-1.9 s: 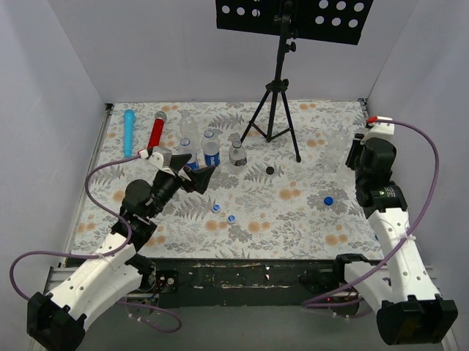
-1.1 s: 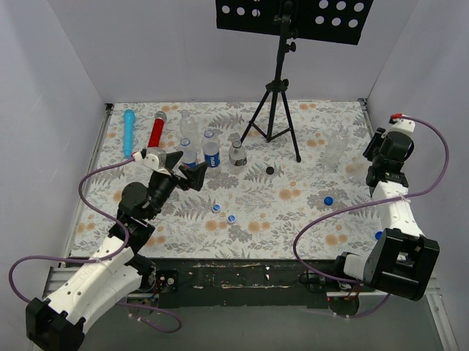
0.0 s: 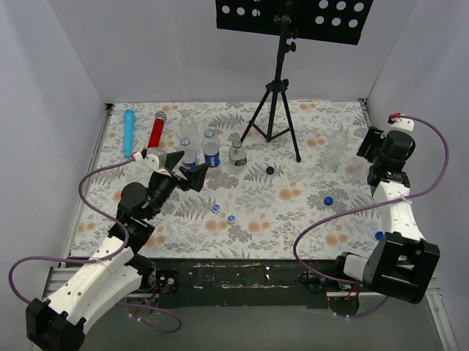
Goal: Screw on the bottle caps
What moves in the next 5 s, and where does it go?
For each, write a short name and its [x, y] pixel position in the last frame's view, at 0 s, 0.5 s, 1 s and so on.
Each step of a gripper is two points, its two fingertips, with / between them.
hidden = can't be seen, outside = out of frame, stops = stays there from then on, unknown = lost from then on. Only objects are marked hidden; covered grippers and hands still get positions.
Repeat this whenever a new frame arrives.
clear plastic bottle: [335, 150] [335, 150] [329, 152] [323, 154] [304, 162] [259, 183] [233, 198] [222, 203] [217, 202] [209, 188] [184, 171]
robot's left gripper: [183, 151]/[208, 162] [184, 151]/[208, 162] [182, 151]/[207, 160] [180, 150]/[205, 159] [184, 151]/[208, 163] [211, 167]/[225, 190] [223, 183]/[228, 211] [229, 193]/[229, 218] [231, 199]/[230, 216] [224, 184]/[229, 198] [181, 156]/[195, 163]
robot's right gripper: [367, 144]/[387, 149] [362, 109]/[386, 112] [335, 126]/[355, 127] [340, 128]/[346, 128] [307, 139]/[312, 138] [261, 170]/[265, 166] [240, 190]/[241, 184] [231, 196]/[231, 190] [228, 197]/[228, 190] [234, 189]/[239, 171] [239, 204]/[247, 189]

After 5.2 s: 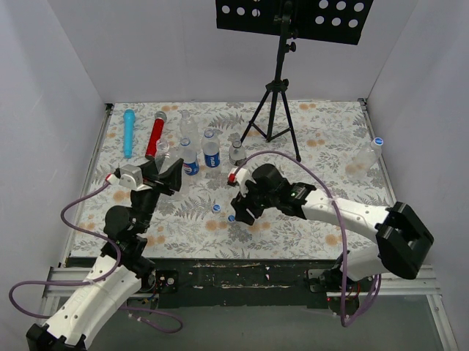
clear plastic bottle: [167, 166] [162, 165] [163, 165] [163, 165] [180, 174] [200, 185] [211, 193] [213, 197] [215, 201] stops
white and blue bottle cap: [231, 219] hidden hidden hidden hidden [249, 183] [245, 185] [242, 188] [238, 192] [235, 194] [235, 195]
robot's left gripper: [166, 154]/[181, 157] [160, 153]/[175, 156] [160, 153]/[175, 156] [162, 153]/[177, 156] [171, 154]/[186, 159] [212, 171]/[220, 183] [227, 195]/[228, 210] [228, 199]/[228, 215] [228, 200]/[227, 216] [228, 200]/[227, 216] [229, 205]/[227, 220]
robot's right gripper: [235, 218]/[242, 204] [226, 224]/[233, 211] [227, 224]/[233, 214] [229, 222]/[234, 213] [231, 219]/[235, 213] [246, 190]/[250, 183] [240, 191]/[241, 181] [236, 200]/[236, 191] [234, 201]/[233, 191] [233, 197]/[233, 188] [233, 203]/[231, 194]

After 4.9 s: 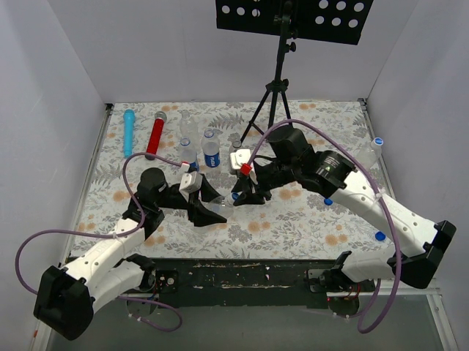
clear plastic bottle: [216, 204] [217, 200] [220, 199] [221, 195] [221, 192] [223, 199] [224, 203] [222, 201] [218, 190] [216, 184] [221, 194]
white and blue bottle cap: [234, 196] [238, 189] [240, 188] [235, 185] [235, 179] [238, 188] [240, 192] [239, 190] [230, 176] [229, 170] [237, 181]
robot's left gripper: [229, 204]/[227, 219] [231, 199]/[230, 213] [234, 197]/[234, 211] [228, 190]/[235, 204] [230, 181]/[236, 195] [237, 197]/[236, 213] [237, 199]/[236, 215] [237, 199]/[236, 214] [222, 182]/[230, 196] [214, 170]/[225, 182] [232, 188]/[235, 203]
robot's right gripper: [232, 203]/[231, 194] [236, 197]/[235, 188] [237, 195]/[236, 186] [232, 187]/[237, 182] [232, 173]/[240, 154] [243, 195]/[240, 173] [241, 200]/[236, 183] [237, 195]/[236, 190] [229, 179]/[230, 177] [225, 184]/[233, 169] [243, 194]/[244, 170]

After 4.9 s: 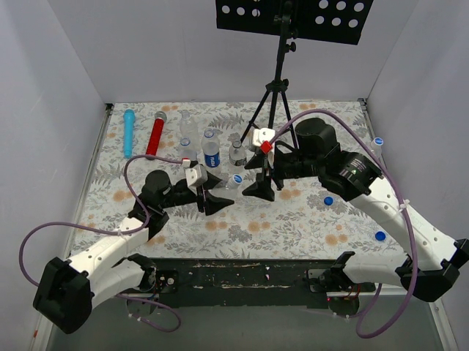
clear plastic bottle: [221, 192] [223, 201] [223, 201] [221, 198] [221, 194] [223, 196] [225, 205] [225, 205] [218, 199] [215, 190] [222, 193]
white and blue bottle cap: [237, 179] [240, 191] [240, 192] [237, 188] hidden [241, 186] [243, 197] [243, 197] [232, 190] [228, 180] [239, 183]
robot's left gripper: [230, 186]/[234, 201] [236, 197]/[235, 213] [236, 198]/[235, 214] [233, 192]/[235, 208] [226, 188]/[232, 203] [235, 194]/[236, 209] [238, 205]/[235, 220] [237, 204]/[235, 219] [221, 187]/[228, 202] [217, 178]/[226, 192] [233, 192]/[235, 207]
robot's right gripper: [242, 192]/[244, 168] [243, 200]/[239, 179] [240, 199]/[237, 186] [237, 192]/[236, 184] [232, 185]/[237, 181] [242, 193]/[248, 172] [245, 205]/[242, 184] [242, 203]/[240, 194] [229, 190]/[232, 185] [225, 184]/[234, 176] [246, 193]/[247, 170]

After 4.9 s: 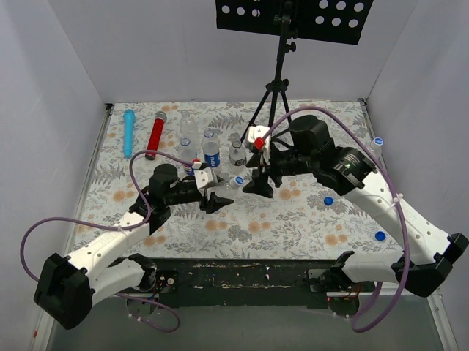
clear plastic bottle: [221, 191] [225, 204] [226, 206] [219, 202] [217, 196] [222, 202] [227, 208] [223, 202] [220, 197] [220, 193] [222, 190]
white and blue bottle cap: [238, 181] [242, 195] [241, 199] [232, 192] [230, 187] [236, 193] [243, 199] [237, 193] [231, 186] [233, 182] [236, 178]
robot's left gripper: [230, 186]/[234, 201] [238, 205]/[236, 220] [238, 206]/[235, 221] [227, 191]/[232, 206] [214, 185]/[223, 199] [233, 188]/[237, 203] [239, 207]/[238, 222] [239, 209]/[237, 224] [224, 189]/[231, 203] [212, 179]/[222, 191] [228, 182]/[235, 197]
robot's right gripper: [242, 189]/[246, 167] [246, 204]/[242, 185] [241, 204]/[239, 196] [233, 189]/[234, 187] [227, 190]/[230, 188] [239, 191]/[243, 171] [246, 208]/[242, 191] [242, 205]/[241, 201] [232, 191]/[234, 186] [228, 187]/[231, 186] [231, 187]/[241, 171]

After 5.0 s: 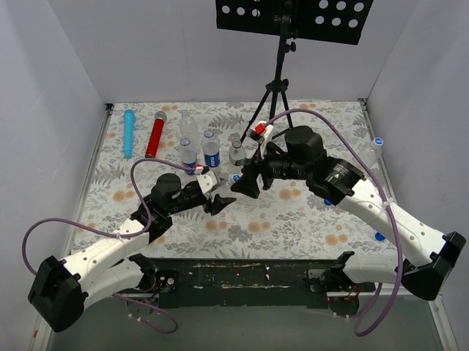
clear plastic bottle: [222, 189] [224, 190] [232, 187] [281, 167] [322, 152] [328, 151] stops
white and blue bottle cap: [236, 178] [237, 178] [243, 171] hidden hidden hidden hidden hidden hidden hidden [339, 133]
robot's left gripper: [229, 183]/[236, 198] [233, 185]/[238, 200] [232, 182]/[239, 201] [194, 150]/[218, 165] [137, 143]/[167, 139] [136, 144]/[166, 140] [136, 143]/[166, 140] [138, 144]/[169, 141] [150, 144]/[179, 144] [159, 157]/[185, 157] [164, 166]/[189, 171]
robot's right gripper: [231, 186]/[241, 170] [231, 187]/[238, 176] [233, 185]/[237, 178] [281, 155]/[288, 151] [333, 133]/[341, 132] [331, 138]/[340, 138] [327, 138]/[346, 138] [326, 132]/[350, 133] [298, 144]/[318, 135] [277, 167]/[295, 157] [262, 183]/[274, 169]

